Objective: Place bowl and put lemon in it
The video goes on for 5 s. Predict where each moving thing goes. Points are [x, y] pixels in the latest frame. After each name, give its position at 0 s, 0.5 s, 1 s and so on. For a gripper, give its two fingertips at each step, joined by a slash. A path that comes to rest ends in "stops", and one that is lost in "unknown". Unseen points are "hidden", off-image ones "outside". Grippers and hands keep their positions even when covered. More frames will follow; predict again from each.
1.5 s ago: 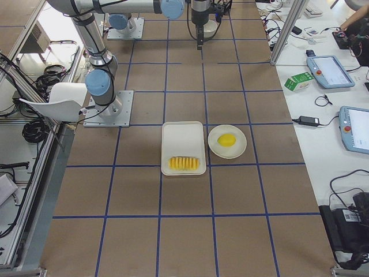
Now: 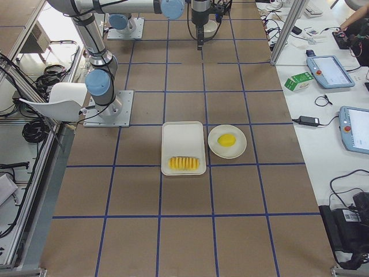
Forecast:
yellow lemon: [227, 140] [227, 140] [227, 140] [227, 140] [227, 140] [227, 140] [227, 140] [222, 127] [218, 114] [213, 99] [208, 82]
white bowl: [206, 28] hidden hidden hidden [206, 28] [206, 28] [206, 28] [209, 27] [212, 26] [212, 31] [206, 45]
robot's left gripper: outside outside outside outside [210, 5]/[210, 11] [211, 16]/[211, 22] [210, 22]/[210, 26] [212, 25]/[212, 25] [214, 21]/[214, 21] [210, 28]/[210, 28] [207, 43]/[207, 43]
robot's right gripper: [199, 38]/[200, 49] [199, 38]/[200, 49] [202, 44]/[204, 56] [213, 78]/[216, 92] [218, 112]/[223, 127] [221, 131]/[225, 145] [222, 135]/[225, 148] [224, 136]/[225, 145] [218, 118]/[220, 127] [205, 94]/[206, 104] [202, 85]/[201, 94]

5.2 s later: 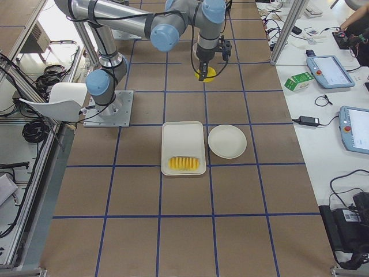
yellow lemon: [205, 74] [204, 57] [203, 42] [205, 41] [207, 40] [208, 45] [208, 53] [204, 55] stops
robot's left gripper: [204, 47]/[204, 47] [205, 50]/[205, 50] [205, 45]/[206, 49] [209, 20]/[209, 28] outside/[202, 2] outside outside outside stops
robot's right gripper: [201, 73]/[201, 82] [200, 49]/[199, 57] [199, 40]/[199, 48] [201, 39]/[200, 47] [203, 36]/[203, 43] [204, 43]/[205, 49] [204, 52]/[204, 58] [203, 53]/[203, 60] [206, 44]/[206, 54] [204, 24]/[204, 35] [198, 20]/[197, 31]

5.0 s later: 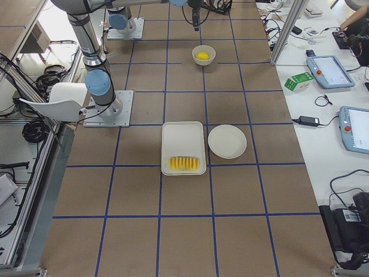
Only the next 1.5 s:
robot's right gripper: [198, 20]/[197, 31] [201, 31]/[202, 42] [197, 34]/[199, 46] [197, 34]/[199, 46]

